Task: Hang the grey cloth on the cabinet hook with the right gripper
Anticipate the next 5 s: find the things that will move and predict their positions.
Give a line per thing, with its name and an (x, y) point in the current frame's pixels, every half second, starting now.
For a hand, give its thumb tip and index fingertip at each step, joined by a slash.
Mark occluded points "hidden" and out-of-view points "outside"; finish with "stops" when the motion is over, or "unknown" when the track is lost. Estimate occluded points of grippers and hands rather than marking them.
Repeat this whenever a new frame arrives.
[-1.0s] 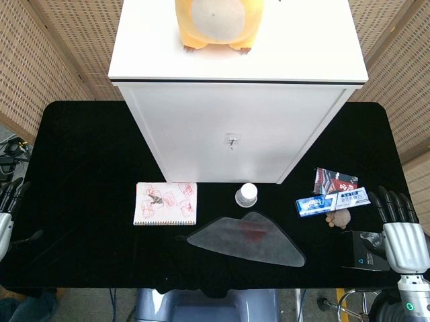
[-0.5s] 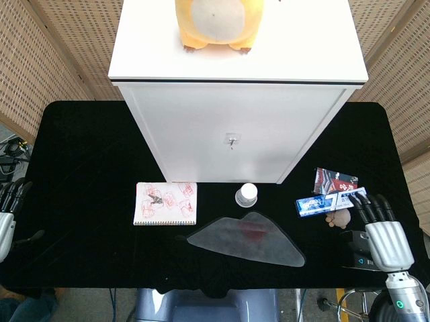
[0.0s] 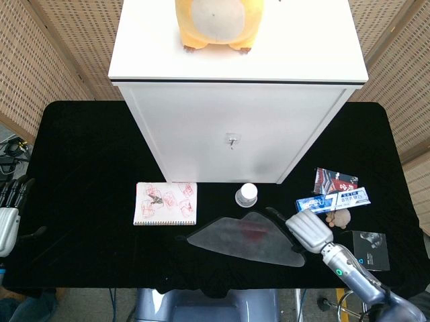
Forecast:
grey cloth: (247, 240) (247, 240) (247, 240) (247, 240) (250, 240) (245, 237) (240, 207) (249, 203) (257, 201) (261, 199) (267, 200)
left hand: (46, 228)/(34, 179) (44, 224)/(31, 176) (42, 223)/(28, 174) (41, 222)/(26, 174) stops
right hand: (293, 249)/(267, 209) (254, 254)/(225, 219) (247, 255)/(216, 221) (243, 252)/(223, 228) (236, 242)/(229, 233) (237, 235)/(232, 225) (255, 213)/(253, 201) (266, 201)/(265, 191) (273, 199)/(273, 189) (279, 198)/(279, 188) (285, 199)/(284, 188)

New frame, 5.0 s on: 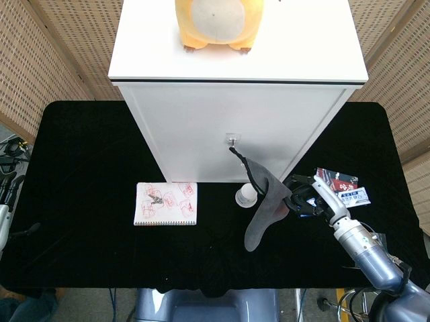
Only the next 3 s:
grey cloth: (267, 200) (267, 199) (268, 199) (269, 196) (269, 198) (267, 200) (228, 195)
right hand: (285, 199)/(284, 188) (286, 197)/(285, 187) (287, 196)/(286, 187) (287, 194)/(287, 184) (286, 197)/(286, 188) (284, 201)/(283, 191) (284, 218)/(288, 169)

